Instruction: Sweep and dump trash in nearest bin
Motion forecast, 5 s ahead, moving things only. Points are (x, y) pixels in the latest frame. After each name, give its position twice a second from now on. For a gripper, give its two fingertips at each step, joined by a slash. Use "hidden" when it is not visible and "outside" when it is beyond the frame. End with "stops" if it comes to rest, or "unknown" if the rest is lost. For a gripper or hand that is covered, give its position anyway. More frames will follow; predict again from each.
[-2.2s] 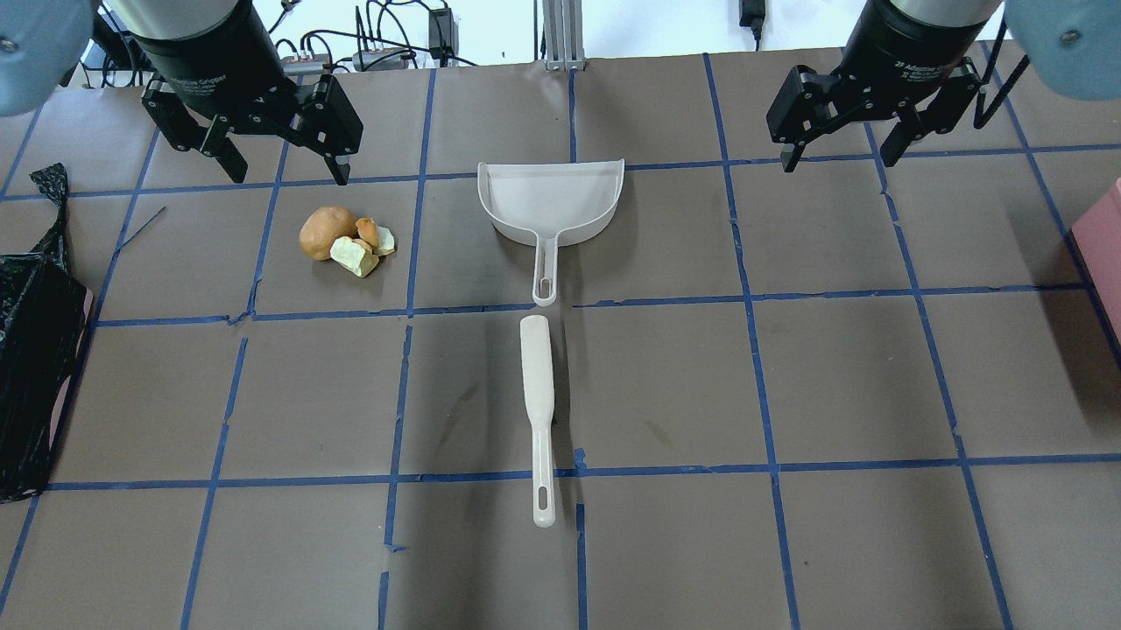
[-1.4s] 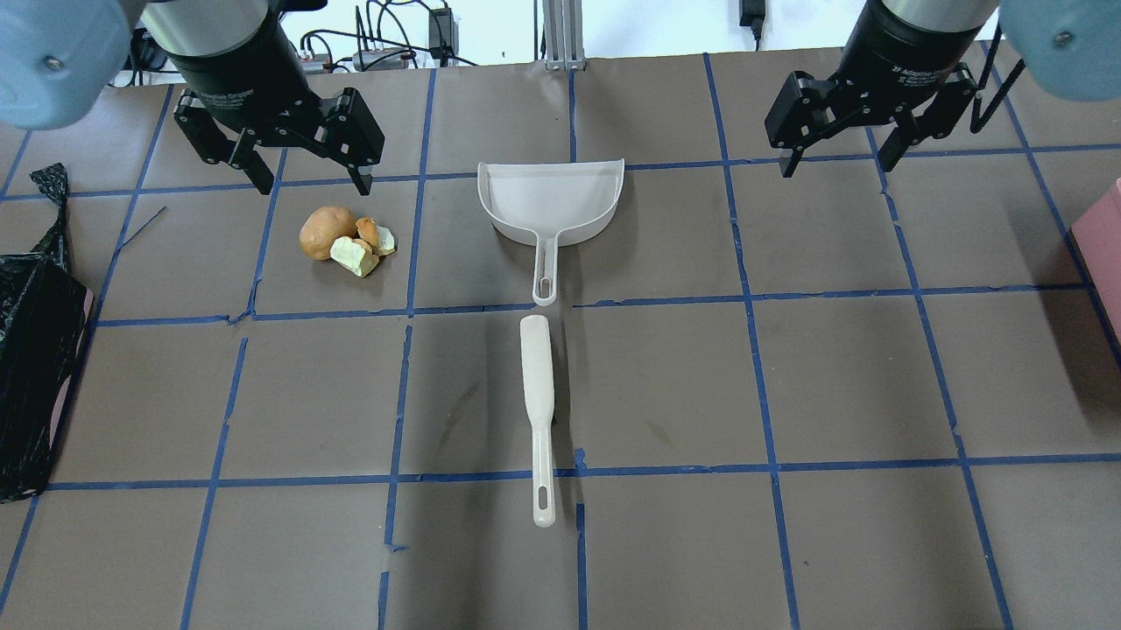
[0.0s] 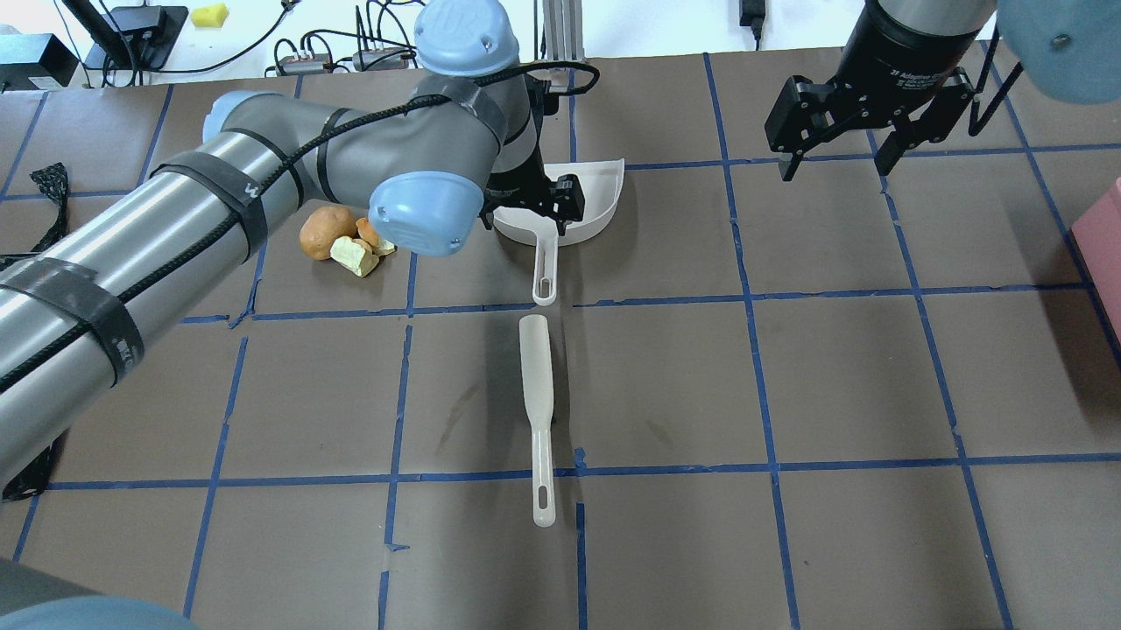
white dustpan: (550, 214) (550, 214) (550, 214) (551, 211) (553, 206) (554, 200) (511, 184) (422, 160) (311, 166) (236, 195) (209, 223)
robot's left gripper: (496, 225)/(562, 230) (511, 256)/(574, 261) (520, 273)/(576, 278) (524, 280)/(573, 284) (530, 283)/(567, 285) (539, 275)/(562, 276) (491, 247)/(515, 248) (354, 224)/(378, 228) (206, 223)/(223, 234) (105, 243)/(112, 260) (77, 248)/(80, 266)
robot's right gripper: (788, 173)/(877, 169) (786, 173)/(876, 168) (787, 173)/(877, 169) (787, 173)/(877, 169) (787, 173)/(877, 169) (787, 174)/(877, 169) (785, 175)/(875, 171) (745, 209)/(832, 205) (634, 294)/(716, 286) (545, 381)/(624, 377) (504, 446)/(578, 441)

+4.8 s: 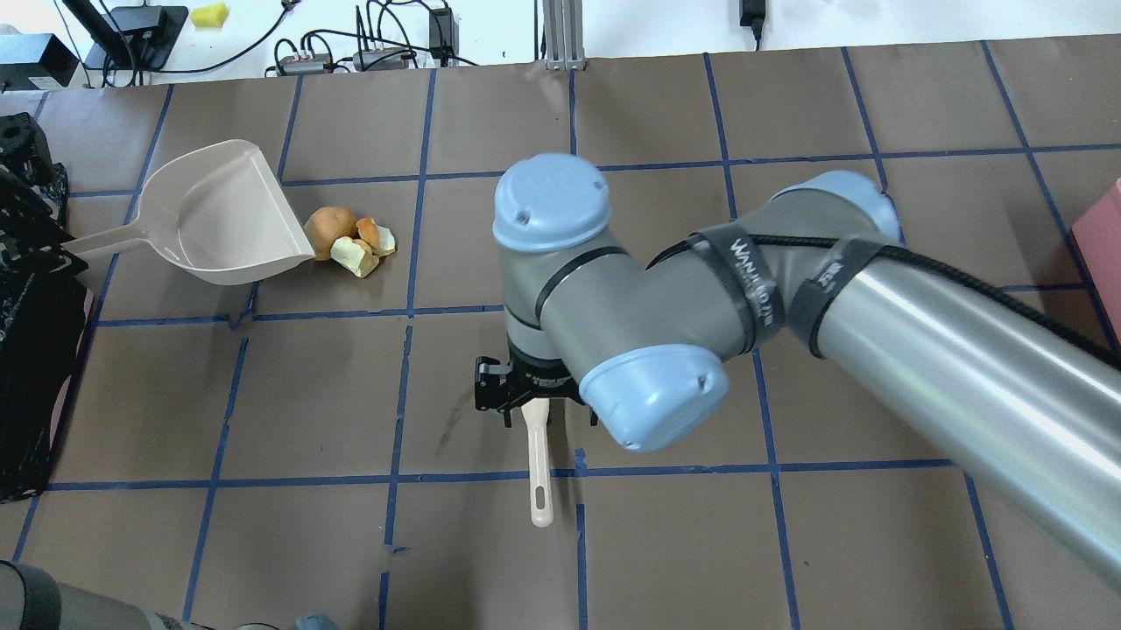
white dustpan: (208, 215) (211, 236) (213, 249) (215, 258) (220, 266) (231, 264) stops
white hand brush: (536, 413) (536, 413) (534, 414) (532, 414) (521, 403) (521, 337) (499, 288) (448, 265) (416, 246) (387, 237) (339, 241)
robot's left gripper: (80, 251)/(85, 268) (85, 254)/(86, 272) (88, 266)/(87, 284) (96, 271)/(94, 288) (105, 272)/(102, 290) (121, 261)/(117, 279) stops
robot's right gripper: (517, 418)/(593, 418) (504, 467)/(575, 457) (511, 484)/(569, 473) (517, 499)/(568, 487) (530, 484)/(550, 479) (527, 412)/(548, 409) (482, 348)/(501, 351) (424, 320)/(441, 322) (395, 304)/(412, 305) (379, 296)/(395, 296) (338, 307)/(356, 303)

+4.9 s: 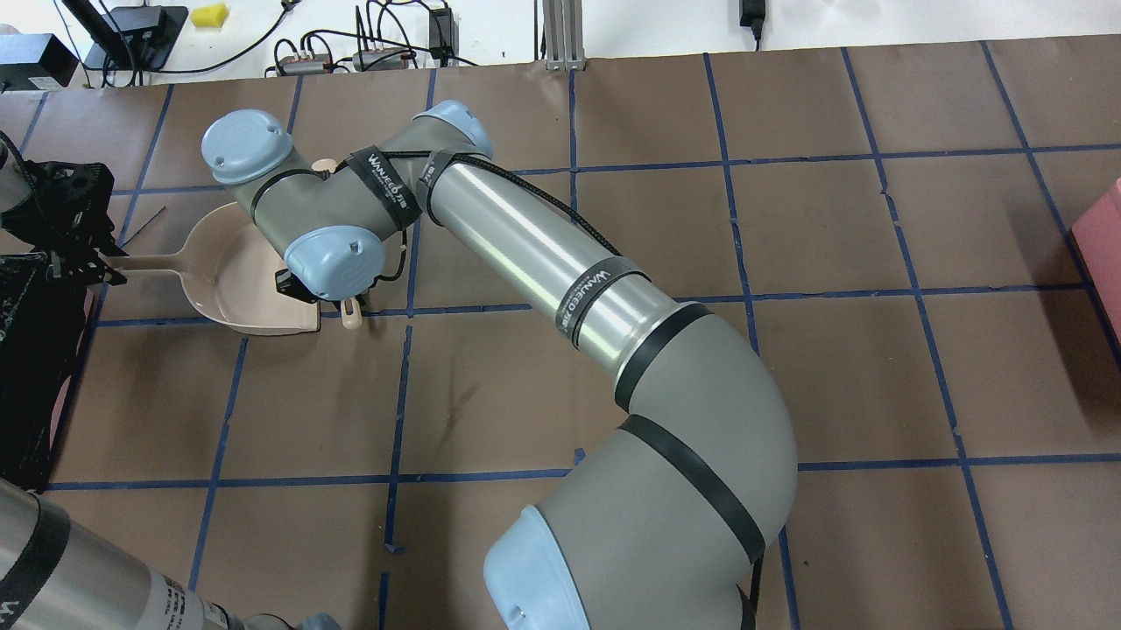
white dustpan: (235, 266) (237, 268) (239, 269) (242, 271) (242, 271) (242, 271) (249, 269) (257, 266) (245, 259) (182, 258) (57, 283)
white hand brush: (338, 240) (343, 253) (347, 266) (352, 280) (355, 310) (308, 295) (291, 285) (330, 253) (422, 247) (517, 329) (547, 371)
round brown bread roll: hidden hidden hidden (231, 263) (231, 263) hidden hidden hidden (226, 250) (189, 247) hidden
pale yellow food chunk: hidden hidden hidden hidden hidden hidden hidden hidden (269, 246) (235, 236) hidden
bread piece with orange crust: hidden hidden hidden hidden hidden hidden hidden hidden (256, 284) (224, 278) hidden
robot's left gripper: (127, 262)/(123, 281) (129, 266)/(125, 284) (135, 272)/(132, 290) (136, 273)/(132, 291) (136, 273)/(132, 291) (135, 273)/(132, 291) (144, 274)/(140, 292) (157, 279)/(154, 297) (142, 283)/(140, 301) (80, 304)/(80, 321) outside
robot's right gripper: (345, 305)/(363, 301) (280, 338)/(299, 333) (262, 323)/(283, 319) (317, 345)/(337, 347) (322, 377)/(340, 381) (296, 357)/(315, 358) (280, 347)/(300, 345) (326, 321)/(346, 320) (428, 303)/(450, 303) (530, 415)/(551, 415) (557, 455)/(578, 454)

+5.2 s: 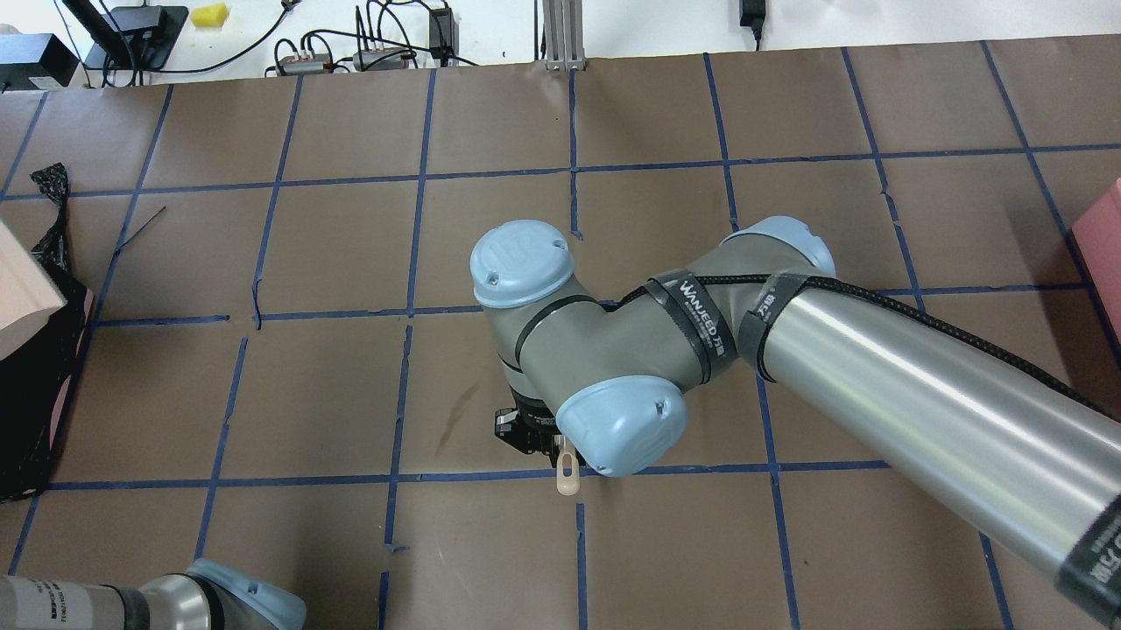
white dustpan: (3, 294) hidden hidden hidden hidden (3, 248) (56, 194) (192, 159) (334, 160) (447, 171) (523, 184)
robot's left gripper: outside outside outside outside outside outside outside (51, 185)/(65, 203) (235, 203)/(253, 215) (377, 217)/(399, 224) (490, 242)/(512, 245)
robot's right gripper: (560, 460)/(581, 458) (564, 468)/(585, 466) (562, 473)/(594, 470) (552, 467)/(608, 460) (573, 390)/(635, 383) (708, 300)/(784, 283) (782, 246)/(875, 229) (794, 200)/(889, 184) stops

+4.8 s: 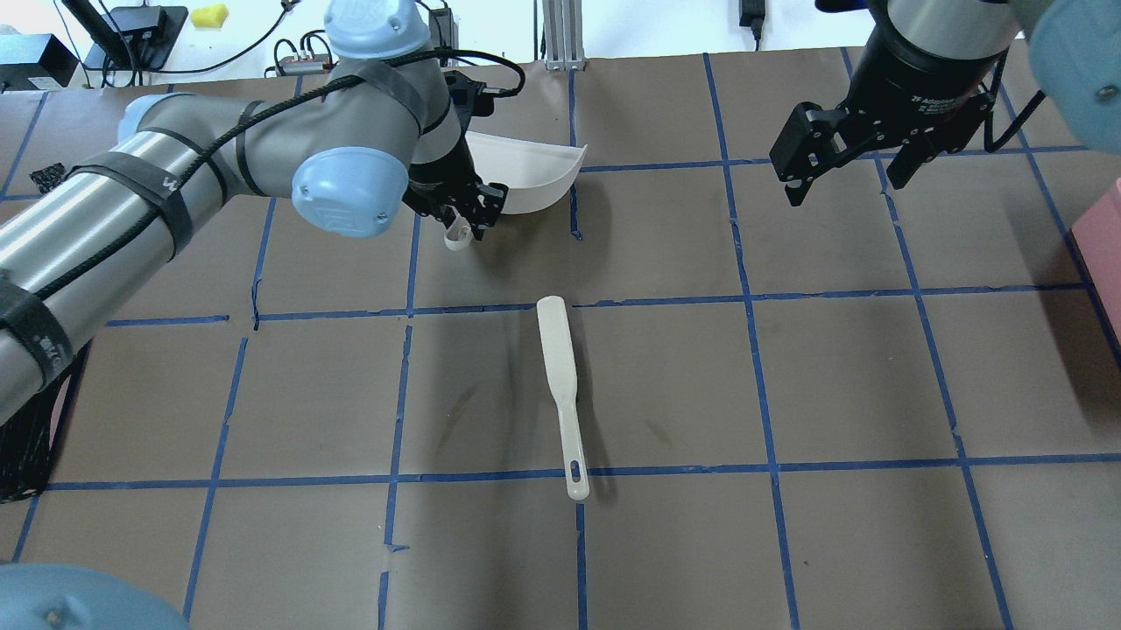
white dustpan: (510, 180) (542, 190) (575, 199) (579, 207) stops
robot's left gripper: (456, 230)/(478, 234) (518, 247)/(540, 251) (540, 254)/(563, 258) (528, 250)/(571, 255) (449, 222)/(520, 226) (347, 204)/(429, 207) (231, 210)/(322, 201) (240, 208)/(331, 200) (258, 212)/(348, 208) stops

